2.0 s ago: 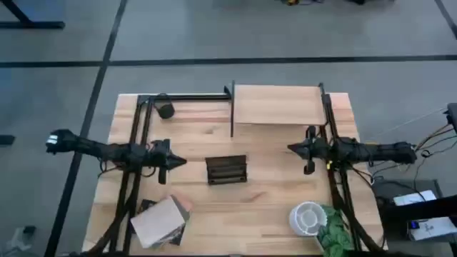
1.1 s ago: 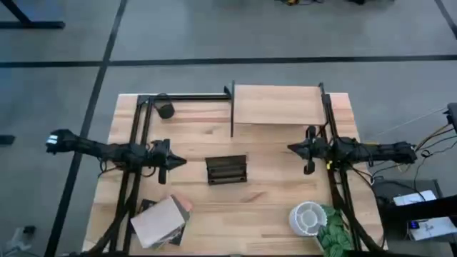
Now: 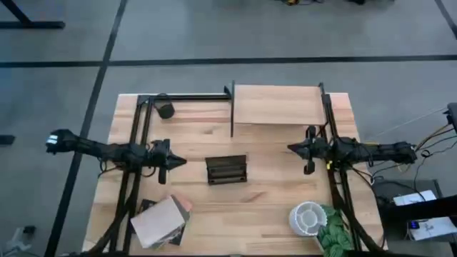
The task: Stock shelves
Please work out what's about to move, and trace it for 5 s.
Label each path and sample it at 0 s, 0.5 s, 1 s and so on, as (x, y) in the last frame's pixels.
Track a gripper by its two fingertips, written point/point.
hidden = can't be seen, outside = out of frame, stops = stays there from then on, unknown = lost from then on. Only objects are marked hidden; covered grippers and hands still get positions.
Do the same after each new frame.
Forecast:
right gripper: (287, 146)/(287, 148) (287, 146)/(287, 148) (288, 147)/(288, 149) (288, 147)/(288, 149) (287, 156)/(287, 158) (286, 164)/(287, 166) (288, 173)/(289, 176) (294, 183)/(295, 188) (299, 192)/(301, 200) (301, 199)/(303, 210) (300, 203)/(302, 212)

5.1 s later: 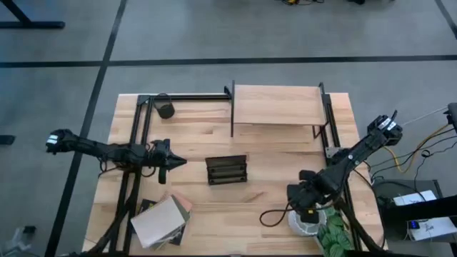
white ribbed pot: (307, 219) (304, 218) (297, 208) (290, 198) (285, 185) (284, 175) (284, 170) stops
right gripper: (300, 203)/(302, 213) (300, 206)/(301, 210) (294, 196)/(295, 200) (288, 186)/(289, 189) (283, 173)/(284, 177) (282, 163)/(283, 167) (282, 158)/(282, 162) (281, 154)/(282, 161) (281, 152)/(282, 163) (283, 157)/(284, 170) (282, 158)/(283, 171)

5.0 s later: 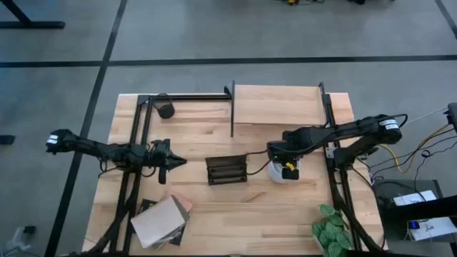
white ribbed pot: (284, 168) (283, 167) (283, 167) (281, 167) (280, 165) (278, 157) (278, 143) (284, 133) (293, 113) (304, 97) (306, 94)
right gripper: (282, 158)/(283, 171) (280, 160)/(282, 167) (279, 162)/(280, 166) (277, 162)/(278, 166) (276, 159)/(277, 163) (276, 152)/(277, 156) (276, 138)/(277, 142) (283, 126)/(283, 131) (293, 105)/(291, 109) (304, 88)/(302, 92) (307, 85)/(304, 89)

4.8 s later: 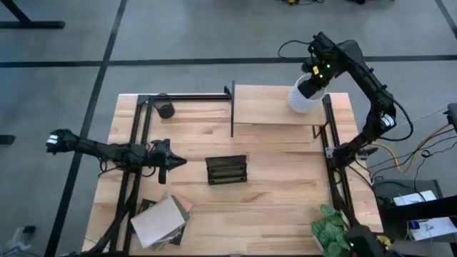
right gripper: (307, 85)/(304, 89) (306, 86)/(303, 89) (305, 86)/(302, 89) (307, 85)/(303, 90) (309, 84)/(303, 90) (309, 86)/(303, 94) (309, 89)/(303, 97) (302, 98)/(298, 107) (291, 119)/(289, 129) (286, 144)/(286, 155) (286, 172)/(288, 183)

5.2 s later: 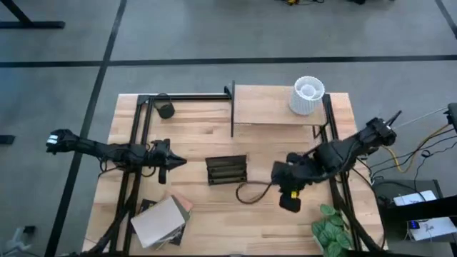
right gripper: (286, 184)/(288, 195) (283, 206)/(289, 216) (285, 220)/(291, 230) (288, 229)/(296, 241) (293, 230)/(302, 245) (298, 229)/(306, 248) (312, 230)/(317, 250) (321, 229)/(326, 251) (326, 228)/(332, 249) (329, 227)/(335, 246) (331, 227)/(336, 243)

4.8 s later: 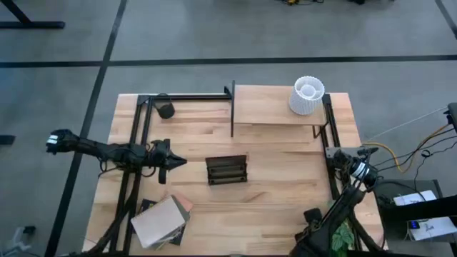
green potted plant: (336, 231) (336, 231) (333, 231) (320, 225) (306, 215) (292, 202) (286, 196) stops
right gripper: (331, 227)/(336, 243) (331, 228)/(336, 242) (327, 226)/(331, 241) (313, 218)/(316, 233) (296, 206)/(296, 221) (283, 191)/(281, 205) (277, 183)/(273, 198) (278, 181)/(271, 199) (271, 175)/(262, 196) (262, 171)/(255, 193) (267, 174)/(255, 190)

